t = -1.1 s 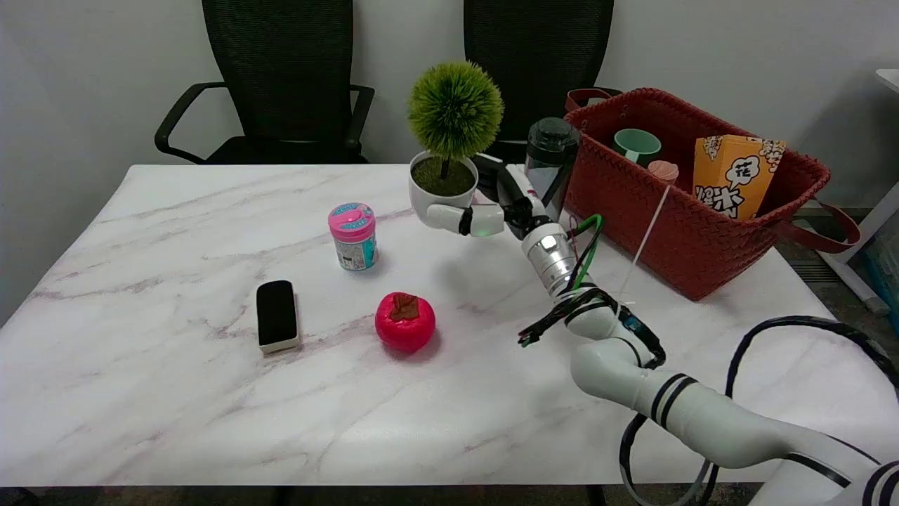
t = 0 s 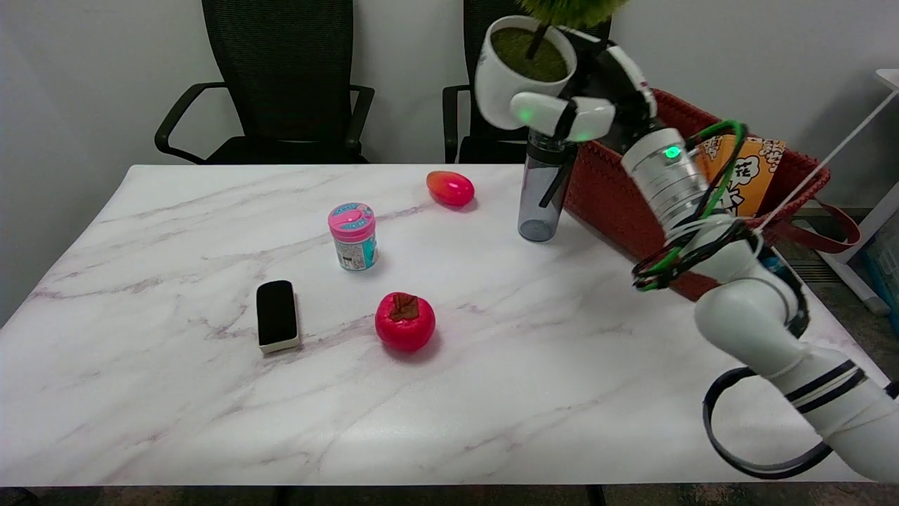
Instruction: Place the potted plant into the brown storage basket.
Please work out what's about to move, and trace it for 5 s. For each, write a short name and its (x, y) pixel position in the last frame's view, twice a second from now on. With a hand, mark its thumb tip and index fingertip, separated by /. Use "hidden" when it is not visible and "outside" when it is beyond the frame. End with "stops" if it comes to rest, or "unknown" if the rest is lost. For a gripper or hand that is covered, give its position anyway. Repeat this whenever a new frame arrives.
green potted plant in white pot: (541, 31) (596, 34) (651, 37) (707, 41) (662, 48) (617, 67) (602, 75) (590, 84) (599, 99) (621, 125) (627, 129)
five-fingered robot hand: (514, 107)/(555, 35) (567, 99)/(605, 43) (620, 92)/(656, 51) (673, 84)/(707, 59) (637, 101)/(669, 67) (605, 128)/(636, 87) (601, 135)/(629, 91) (606, 139)/(629, 90) (608, 140)/(628, 90) (612, 133)/(656, 55) (630, 110)/(670, 31)

